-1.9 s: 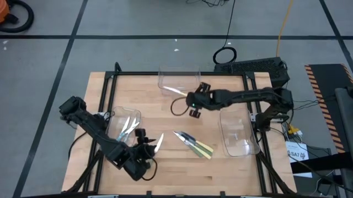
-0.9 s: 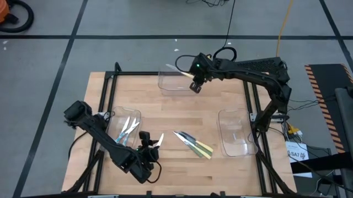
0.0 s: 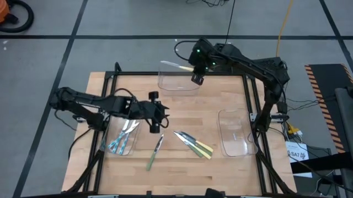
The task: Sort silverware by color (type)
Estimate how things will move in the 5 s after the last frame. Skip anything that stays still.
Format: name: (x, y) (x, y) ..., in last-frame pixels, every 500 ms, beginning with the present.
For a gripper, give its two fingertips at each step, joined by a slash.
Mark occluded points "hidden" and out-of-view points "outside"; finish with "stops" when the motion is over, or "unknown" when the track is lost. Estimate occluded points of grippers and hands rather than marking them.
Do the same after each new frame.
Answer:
yellow-handled knife: (178, 66) (180, 75) (179, 79) (179, 81) (179, 82) stops
robot's left gripper: (169, 110)/(169, 115) (165, 117)/(166, 122) (162, 116)/(163, 122) (162, 116)/(163, 122) (161, 118)/(162, 123) (161, 131)/(161, 136) (162, 141)/(162, 147) (162, 147)/(162, 153) (160, 145)/(162, 155) (154, 149)/(158, 156) (149, 150)/(154, 157)
robot's right gripper: (192, 72)/(193, 70) (191, 79)/(192, 77) (187, 82)/(188, 80) (187, 83)/(188, 80) (188, 99)/(189, 95) (193, 128)/(195, 124) (192, 157)/(193, 153) (183, 161)/(184, 156) (183, 162)/(184, 157) (182, 159)/(182, 154) (182, 159)/(182, 154)

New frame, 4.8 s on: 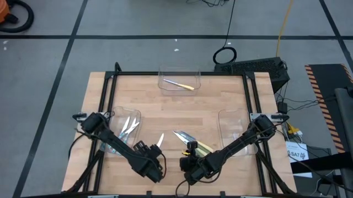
green-handled knife: (155, 152) (155, 152) (156, 153) (159, 154) (161, 155) (163, 156) stops
robot's left gripper: (149, 150)/(154, 157) (150, 151)/(155, 158) (153, 154)/(156, 158) (156, 155)/(157, 157) stops
robot's right gripper: (182, 158)/(182, 153) (183, 161)/(184, 156) (186, 170)/(186, 165) (183, 174)/(184, 168) (175, 158)/(176, 153) (168, 157)/(169, 150) (169, 158)/(170, 154) (169, 157)/(169, 157) (170, 159)/(170, 155) (172, 160)/(173, 154) (174, 157)/(174, 156)

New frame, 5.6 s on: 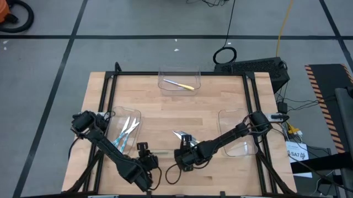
green-handled knife: (167, 153) (167, 150) (169, 147) (173, 143) (171, 147) (166, 156) (166, 155) (166, 153) (177, 144) (197, 137) (216, 131)
robot's left gripper: (152, 153)/(153, 158) (152, 150)/(153, 156) (151, 151)/(152, 157) (152, 149)/(153, 155) (152, 148)/(154, 154) (153, 149)/(154, 155) (155, 153)/(155, 155) (157, 148)/(158, 154) (152, 142)/(154, 148) (150, 145)/(152, 151) (150, 147)/(152, 154)
robot's right gripper: (179, 152)/(179, 152) (180, 149)/(180, 149) (183, 147)/(183, 147) (187, 144)/(187, 144) (186, 148)/(186, 148) (182, 153)/(182, 153) (182, 153)/(182, 153) (182, 152)/(182, 152) (193, 147)/(193, 147) (217, 137)/(217, 137) (229, 134)/(230, 134)

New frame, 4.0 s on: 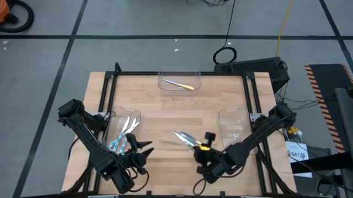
green-handled knife: (177, 144) (197, 137) (216, 131) (233, 126) (234, 128) (230, 131) (230, 132) (232, 132) (233, 135) (232, 140) (231, 143)
robot's left gripper: (152, 142)/(154, 148) (150, 145)/(152, 151) (150, 147)/(152, 154) (150, 148)/(152, 154) (150, 148)/(152, 154) (152, 145)/(153, 151) (153, 146)/(155, 152) (155, 146)/(157, 152) (161, 141)/(162, 146) (170, 137)/(171, 143) (172, 143)/(172, 149)
robot's right gripper: (193, 147)/(193, 147) (217, 137)/(217, 137) (229, 134)/(230, 134) (242, 139)/(242, 139) (242, 141)/(242, 141) (237, 143)/(237, 143) (237, 141)/(238, 141) (235, 139)/(237, 138) (213, 155)/(214, 153) (207, 154)/(208, 152) (204, 137)/(205, 135)

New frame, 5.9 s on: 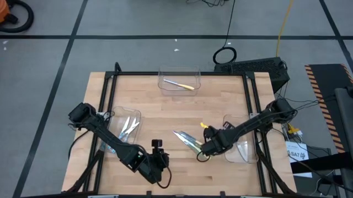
green-handled knife: (188, 144) (188, 144) (188, 144) (188, 144) (186, 146) (184, 148) stops
robot's left gripper: (169, 155)/(169, 161) (169, 155)/(169, 161) (170, 155)/(170, 161) (170, 155)/(170, 161) (170, 155)/(170, 161) (171, 153)/(171, 160) (171, 153)/(171, 160) (171, 153)/(171, 160) (172, 153)/(171, 160) (175, 149)/(174, 154) (175, 148)/(174, 153)
robot's right gripper: (217, 137)/(219, 135) (216, 147)/(218, 145) (203, 150)/(205, 149) (196, 157)/(198, 153) (195, 156)/(197, 151) (196, 159)/(197, 154) (195, 158)/(197, 153) (197, 154)/(197, 153) stops

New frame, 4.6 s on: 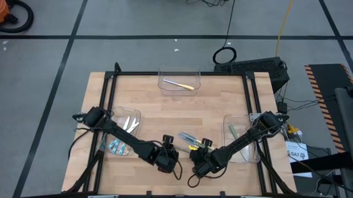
green-handled knife: (183, 148) (183, 150) (183, 150) (183, 150) (183, 150) (184, 150) (184, 150) (186, 152) (193, 155) stops
robot's left gripper: (175, 149)/(174, 154) (176, 147)/(175, 152) (177, 147)/(176, 152) (174, 142)/(173, 147) (174, 144)/(173, 145) (174, 145)/(174, 146) (174, 145)/(174, 146) (170, 143)/(169, 149) (168, 151)/(166, 157) (174, 155)/(173, 162) (177, 148)/(178, 155)
robot's right gripper: (198, 154)/(199, 153) (199, 152)/(199, 152) (199, 152)/(200, 152) (199, 153)/(199, 152) (198, 153)/(199, 151) (195, 152)/(196, 148) (195, 151)/(195, 150) (201, 156)/(201, 155) (211, 160)/(211, 159) (214, 154)/(214, 153) (211, 152)/(211, 151)

